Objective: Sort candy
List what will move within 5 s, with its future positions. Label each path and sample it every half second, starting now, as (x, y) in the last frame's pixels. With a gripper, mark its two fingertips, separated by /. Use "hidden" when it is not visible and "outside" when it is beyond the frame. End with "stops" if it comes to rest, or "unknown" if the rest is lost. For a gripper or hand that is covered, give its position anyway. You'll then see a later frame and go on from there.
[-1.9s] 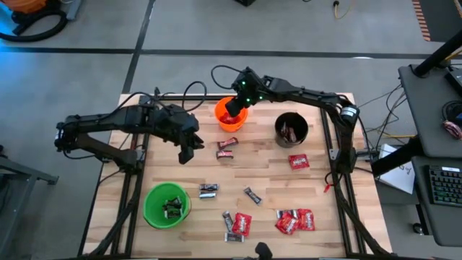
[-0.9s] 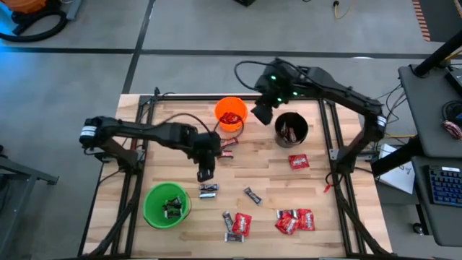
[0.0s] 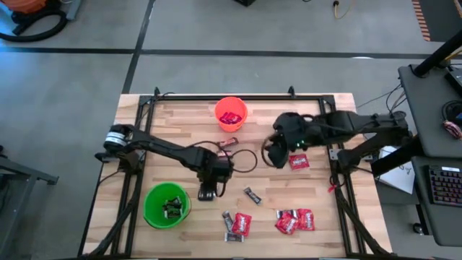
black and silver candy bar: (209, 187) (209, 187) (209, 187) (208, 187) (207, 182) (206, 178) (197, 182) (181, 196) (178, 203) (176, 206) (174, 205)
robot's left gripper: (212, 184)/(211, 187) (214, 182)/(213, 188) (213, 184)/(213, 190) (214, 186)/(214, 188) (214, 184)/(213, 186) (215, 169)/(215, 171) (194, 183)/(193, 185) (171, 190)/(170, 193) (168, 192)/(168, 194) (171, 193)/(171, 198) (185, 184)/(184, 191)
robot's right gripper: (265, 147)/(270, 140) (266, 152)/(271, 145) (266, 153)/(271, 146) (266, 153)/(271, 146) (266, 153)/(271, 146) (266, 151)/(271, 144) (266, 151)/(271, 144) (266, 151)/(271, 145) (266, 151)/(271, 145) (274, 155)/(281, 149) (286, 161)/(298, 154)

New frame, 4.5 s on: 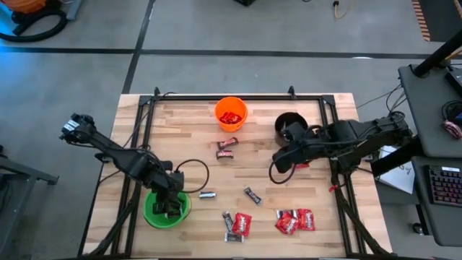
red candy packet: (299, 161) (299, 161) (299, 161) (299, 161) (299, 162) hidden hidden (240, 113) (233, 115) stops
robot's left gripper: (171, 193)/(171, 198) (186, 183)/(186, 189) (201, 169)/(200, 176) (204, 160)/(203, 167) (204, 158)/(204, 164) (204, 157)/(204, 164) (207, 158)/(207, 165) (209, 159)/(209, 166) (208, 159)/(209, 166) (208, 158)/(209, 164) (212, 160)/(213, 166)
robot's right gripper: (275, 155)/(283, 149) (287, 161)/(299, 155) (291, 167)/(302, 162) (291, 164)/(301, 159) (289, 166)/(296, 163) (292, 166)/(292, 166) (265, 162)/(265, 162) (235, 121)/(236, 121) (230, 112)/(230, 112) (230, 112)/(233, 108) (237, 117)/(242, 112)

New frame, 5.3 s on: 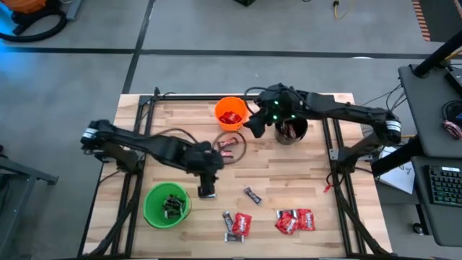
silver candy bar: (207, 195) (207, 195) (207, 195) (207, 195) (208, 195) (217, 183) hidden hidden hidden (178, 207) (176, 207)
robot's left gripper: (217, 170)/(218, 178) (217, 187)/(217, 195) (215, 193)/(215, 201) (214, 190)/(214, 197) (214, 192)/(214, 193) (225, 179)/(225, 179) (233, 167)/(233, 167) (198, 178)/(198, 178) (177, 196)/(177, 196) (174, 200)/(174, 201) (175, 198)/(175, 204)
robot's right gripper: (244, 124)/(249, 118) (247, 135)/(252, 129) (245, 143)/(250, 137) (245, 142)/(251, 136) (245, 142)/(251, 136) (245, 142)/(250, 136) (252, 141)/(257, 135) (252, 142)/(258, 136) (249, 146)/(255, 140) (249, 148)/(254, 142) (240, 155)/(242, 145)

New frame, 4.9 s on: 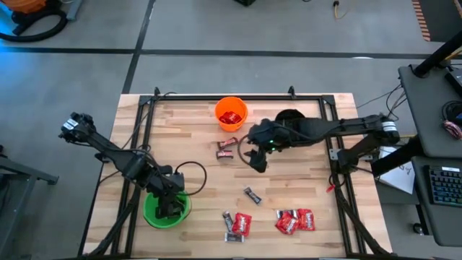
brown candy bar: (224, 155) (224, 155) (224, 155) (224, 155) (222, 152) hidden hidden hidden hidden (293, 133) (293, 133)
robot's left gripper: (174, 198)/(174, 203) (181, 196)/(181, 202) (185, 182)/(185, 189) (184, 176)/(185, 183) (184, 173)/(185, 179) (186, 167)/(187, 174) (192, 157)/(193, 164) (192, 157)/(194, 163) (196, 158)/(198, 165) (208, 171)/(209, 178) (210, 173)/(210, 180)
robot's right gripper: (244, 154)/(247, 144) (227, 156)/(229, 146) (226, 157)/(227, 147) (226, 158)/(227, 151) (224, 153)/(224, 153) (245, 129)/(245, 128) (293, 119)/(293, 119) (293, 119)/(295, 118) (281, 134)/(287, 131) (285, 182)/(290, 178) (301, 233)/(300, 225)

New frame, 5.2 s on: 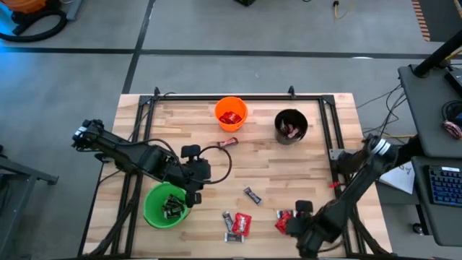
red candy packet: (287, 223) (285, 223) (283, 220) (270, 190) (250, 136) (241, 102) (232, 101) (231, 116) stops
robot's left gripper: (210, 173)/(210, 180) (210, 173)/(210, 180) (210, 173)/(210, 180) (211, 180)/(210, 186) (210, 179)/(210, 186) (211, 173)/(212, 180) (212, 169)/(213, 176) (213, 167)/(214, 174) (221, 151)/(222, 158) (228, 148)/(229, 154) (222, 147)/(224, 152)
robot's right gripper: (297, 235)/(297, 229) (290, 233)/(290, 228) (292, 228)/(292, 228) (272, 202)/(272, 202) (247, 133)/(247, 133) (239, 107)/(239, 107) (230, 106)/(230, 106) (230, 110)/(234, 107) (242, 110)/(247, 105) (251, 116)/(255, 110) (251, 117)/(255, 112)

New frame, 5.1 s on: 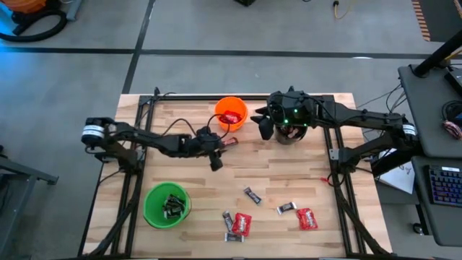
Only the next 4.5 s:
brown candy bar: (227, 144) (227, 144) (227, 144) (228, 142) (229, 135) (230, 128) (227, 136) (229, 136) (228, 138) (235, 139)
robot's left gripper: (224, 146)/(226, 150) (227, 145)/(229, 150) (225, 139)/(228, 145) (225, 143)/(227, 148) (231, 145)/(231, 146) (229, 130)/(229, 132) (229, 136)/(229, 138) (229, 136)/(229, 140) (224, 137)/(224, 147) (211, 140)/(213, 149)
robot's right gripper: (251, 117)/(255, 111) (252, 117)/(257, 111) (252, 117)/(257, 111) (252, 118)/(257, 111) (251, 122)/(254, 115) (238, 124)/(239, 115) (227, 139)/(226, 131) (227, 137)/(227, 133) (228, 137)/(227, 135) (233, 137)/(233, 135)

